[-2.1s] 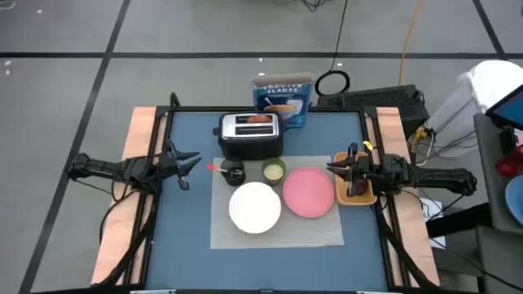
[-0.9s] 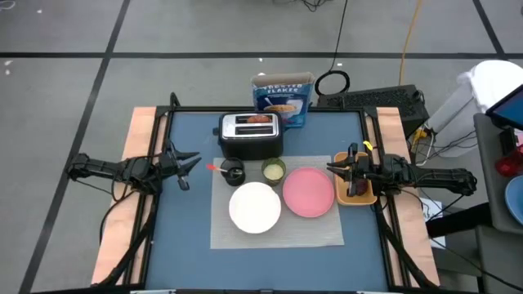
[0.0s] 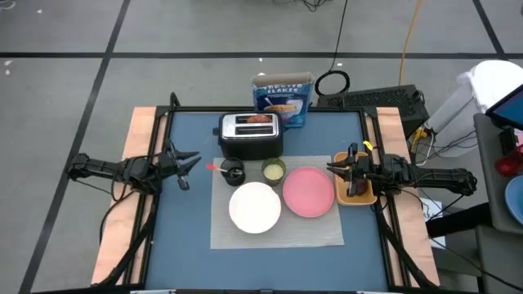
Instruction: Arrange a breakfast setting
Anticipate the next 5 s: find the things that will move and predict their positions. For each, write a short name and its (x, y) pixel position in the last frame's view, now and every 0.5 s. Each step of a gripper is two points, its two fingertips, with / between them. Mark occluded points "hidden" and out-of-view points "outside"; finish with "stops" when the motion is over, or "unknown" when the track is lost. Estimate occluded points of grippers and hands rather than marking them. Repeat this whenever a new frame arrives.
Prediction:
robot's left gripper: (200, 153)/(202, 158) (195, 149)/(196, 154) (191, 146)/(193, 151) (186, 140)/(188, 146) (180, 129)/(190, 144) (180, 129)/(190, 145) (179, 128)/(189, 144) (181, 127)/(187, 141) (191, 103)/(207, 117) (219, 82)/(234, 97) (234, 85)/(244, 99)

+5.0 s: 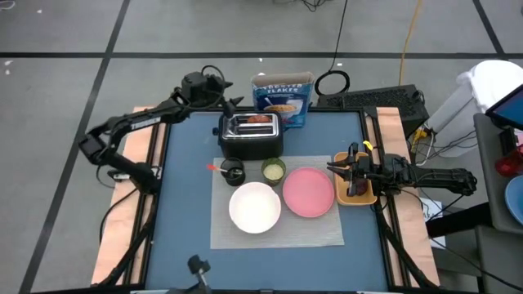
blue Frosted Flakes cereal box: (282, 101) (282, 101) (282, 101) (282, 101) (283, 101) (283, 101) (283, 100) (285, 93) (294, 88) (305, 85) (315, 84)
robot's left gripper: (234, 85)/(244, 99) (245, 88)/(254, 102) (262, 86)/(269, 99) (267, 87)/(273, 102) (267, 88)/(274, 101) (269, 92)/(272, 97) (271, 94)/(271, 94) (272, 88)/(272, 88) (274, 78)/(274, 78) (287, 73)/(287, 73) (297, 80)/(297, 80)
robot's right gripper: (326, 169)/(326, 167) (326, 169)/(326, 167) (326, 169)/(326, 167) (326, 169)/(326, 167) (326, 169)/(326, 167) (326, 169)/(326, 167) (326, 169)/(326, 167) (326, 169)/(326, 167) (327, 168)/(327, 166) (334, 157)/(334, 155) (338, 157)/(338, 147)

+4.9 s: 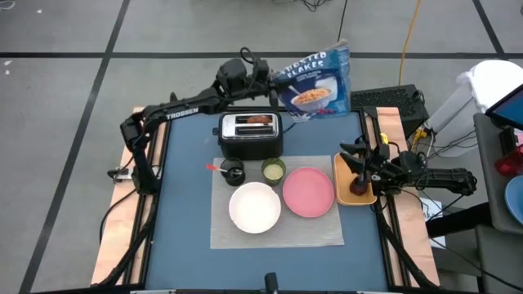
blue Frosted Flakes cereal box: (315, 84) (317, 86) (317, 91) (321, 102) (325, 112) (326, 118) stops
robot's left gripper: (296, 79)/(296, 79) (296, 80)/(296, 80) (294, 86)/(294, 86) (301, 106)/(301, 106) (302, 108)/(302, 109) (302, 111)/(302, 111) stops
robot's right gripper: (338, 156)/(338, 148) (335, 161)/(335, 146) (330, 155)/(335, 142) (329, 159)/(331, 143) (329, 166)/(328, 149) (328, 161)/(328, 144) (329, 159)/(330, 142) stops

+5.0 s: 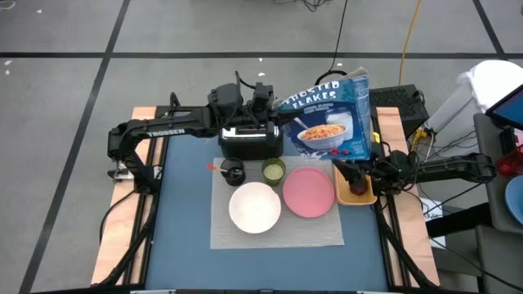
blue Frosted Flakes cereal box: (327, 118) (328, 121) (328, 122) (328, 122) (322, 129) (310, 138) (300, 145) (297, 154) (295, 167) (293, 171) (290, 174)
robot's left gripper: (304, 114)/(304, 114) (305, 119)/(305, 119) (305, 118)/(305, 118) (305, 118)/(305, 119) (299, 123)/(299, 131) (273, 131)/(272, 140) (280, 135)/(280, 144) (278, 148)/(278, 156) (273, 172)/(272, 180) (262, 182)/(261, 190) (251, 182)/(250, 191)
robot's right gripper: (333, 159)/(330, 141) (331, 154)/(330, 138) (330, 156)/(330, 140) (330, 154)/(330, 142) (329, 157)/(328, 145) (325, 161)/(324, 150) (325, 160)/(325, 150) (325, 162)/(324, 152) (325, 171)/(322, 161) stops

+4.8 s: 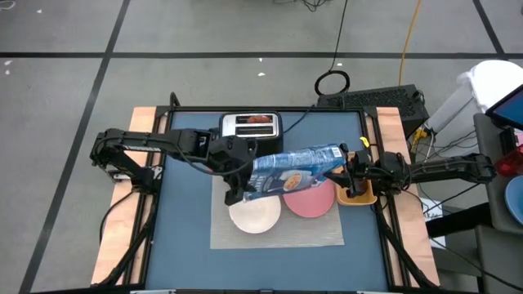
robot's left gripper: (256, 183)/(255, 191) (244, 178)/(243, 187) (242, 171)/(242, 180) (249, 169)/(249, 178) (251, 170)/(251, 179) (246, 178)/(246, 187) (244, 177)/(245, 187) (245, 175)/(246, 184) stops

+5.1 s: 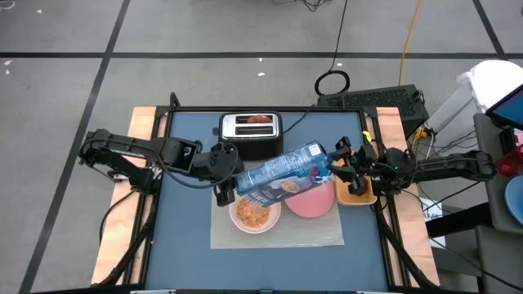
robot's left gripper: (242, 172)/(243, 182) (242, 172)/(243, 182) (242, 172)/(243, 182) (243, 172)/(244, 182) (242, 173)/(244, 182) (243, 172)/(244, 182) (242, 173)/(244, 182) (245, 172)/(246, 182) (259, 169)/(260, 178) (262, 171)/(262, 172) (262, 171)/(262, 171)
robot's right gripper: (328, 167)/(325, 157) (325, 168)/(322, 159) (324, 168)/(322, 160) (326, 168)/(323, 160) (322, 171)/(319, 163) (324, 169)/(321, 161) (324, 170)/(321, 162) (320, 172)/(318, 165) (318, 174)/(316, 167) (318, 174)/(316, 167) (318, 173)/(315, 160)

